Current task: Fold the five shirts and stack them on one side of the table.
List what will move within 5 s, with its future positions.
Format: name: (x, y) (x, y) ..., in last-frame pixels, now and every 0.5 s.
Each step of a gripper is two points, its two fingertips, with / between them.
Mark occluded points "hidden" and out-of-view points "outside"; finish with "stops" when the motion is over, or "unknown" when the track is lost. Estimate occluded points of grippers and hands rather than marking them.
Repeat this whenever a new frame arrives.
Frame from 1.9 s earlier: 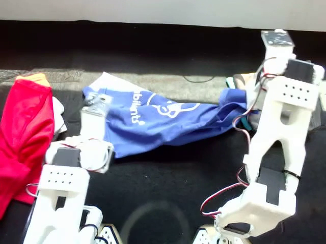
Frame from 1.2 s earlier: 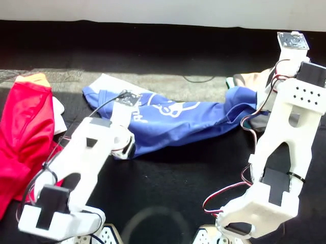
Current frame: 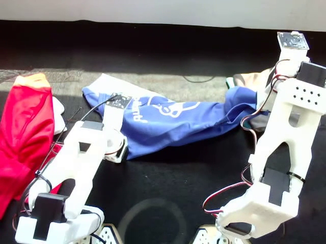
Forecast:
blue printed T-shirt: (167, 118) (169, 115) (186, 101) (182, 85) (177, 88) (182, 125) (182, 139) (190, 130) (178, 129) (174, 129) (175, 129)
left gripper: (118, 156)/(122, 157) (121, 140)/(125, 141) (98, 88)/(103, 89) (68, 54)/(74, 55) (38, 53)/(46, 55) (31, 74)/(40, 77) (22, 86)/(33, 90) (67, 93)/(73, 94) (77, 81)/(82, 81) (84, 77)/(90, 77) (89, 80)/(95, 78)
right gripper: (261, 101)/(265, 102) (262, 98)/(266, 99) (285, 52)/(290, 53) (304, 16)/(311, 18) (322, 11)/(324, 14) (325, 66)/(325, 69) (325, 74)/(325, 76) (290, 32)/(302, 33) (248, 45)/(255, 45) (229, 53)/(234, 53) (226, 59)/(231, 59)

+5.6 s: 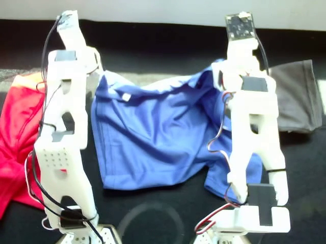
blue printed T-shirt: (176, 130) (176, 130) (176, 130) (176, 130) (176, 130) (176, 128) (176, 118) (181, 135) stops
left gripper: (94, 82)/(102, 79) (96, 86)/(106, 83) (98, 90)/(110, 88) (101, 91)/(110, 90) (105, 91)/(109, 91) (103, 87)/(107, 87) (98, 65)/(102, 66) (111, 121)/(115, 122) (117, 142)/(121, 144) (118, 152)/(123, 153) (116, 137)/(120, 138)
right gripper: (223, 66)/(228, 66) (223, 66)/(228, 66) (223, 66)/(228, 66) (223, 66)/(228, 66) (223, 66)/(228, 66) (226, 60)/(231, 60) (240, 30)/(246, 30) (243, 71)/(248, 72) (245, 81)/(250, 81) (246, 79)/(251, 79) (247, 77)/(252, 78)

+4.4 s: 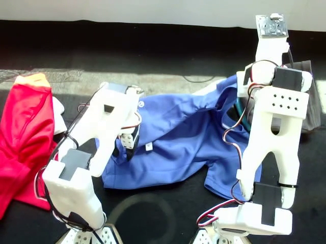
blue printed T-shirt: (181, 139) (182, 137) (182, 131) (181, 118) (179, 106) (180, 104) (183, 118) (183, 122) (179, 145) (171, 111) (164, 115)
left gripper: (119, 155)/(123, 156) (116, 140)/(121, 141) (106, 115)/(110, 116) (83, 74)/(88, 75) (53, 68)/(60, 69) (30, 72)/(37, 73) (14, 92)/(23, 90) (2, 105)/(11, 103) (0, 107)/(2, 106) (40, 54)/(46, 55) (80, 55)/(85, 56)
right gripper: (246, 79)/(251, 80) (247, 78)/(252, 78) (253, 65)/(258, 65) (265, 35)/(273, 35) (275, 13)/(286, 13) (290, 4)/(300, 4) (313, 12)/(316, 14) (325, 22)/(325, 24) (325, 81)/(325, 83) (276, 0)/(287, 0) (221, 29)/(226, 29)

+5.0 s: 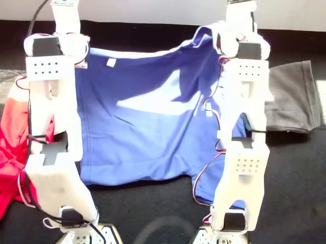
blue printed T-shirt: (164, 115) (165, 129) (165, 134) (168, 139) (170, 143) (170, 146) (170, 147) (170, 148) (170, 148) (170, 148) (168, 142)
left gripper: (80, 55)/(85, 56) (86, 85)/(90, 85) (80, 104)/(85, 104) (80, 133)/(84, 134) (80, 160)/(85, 161) (80, 171)/(85, 172) (80, 175)/(85, 176) (76, 168)/(85, 169) (71, 138)/(85, 137) (88, 125)/(100, 126) (90, 117)/(100, 118)
right gripper: (221, 29)/(226, 29) (207, 67)/(211, 67) (215, 74)/(220, 75) (229, 101)/(233, 102) (241, 153)/(246, 154) (241, 172)/(246, 172) (239, 184)/(245, 182) (239, 178)/(250, 175) (238, 149)/(251, 147) (220, 132)/(232, 129) (213, 130)/(225, 128)

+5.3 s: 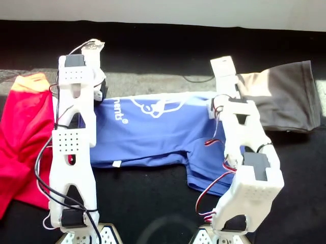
left gripper: (89, 108)/(98, 109) (84, 102)/(93, 103) (86, 126)/(96, 127) (90, 152)/(100, 154) (91, 157)/(100, 158) stops
right gripper: (212, 119)/(224, 117) (214, 109)/(226, 107) (211, 128)/(223, 124) (207, 164)/(220, 158) (207, 187)/(221, 176) (206, 181)/(221, 170) (206, 182)/(219, 172) (207, 181)/(215, 174) (207, 180)/(214, 174) (202, 184)/(214, 174) (199, 187)/(211, 175)

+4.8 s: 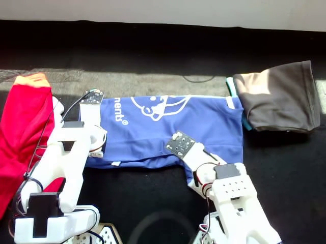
blue printed T-shirt: (166, 136) (166, 136) (166, 137) (168, 140) (168, 140) (168, 140) (167, 139) (163, 132) (160, 128) stops
right gripper: (199, 188)/(213, 174) (199, 186)/(208, 177) (201, 183)/(205, 179) (205, 189)/(211, 182) (204, 193)/(209, 187) (203, 197)/(207, 191) (206, 185)/(209, 180) (205, 137)/(208, 133) (198, 115)/(201, 112) (190, 113)/(194, 110) (181, 117)/(191, 111)

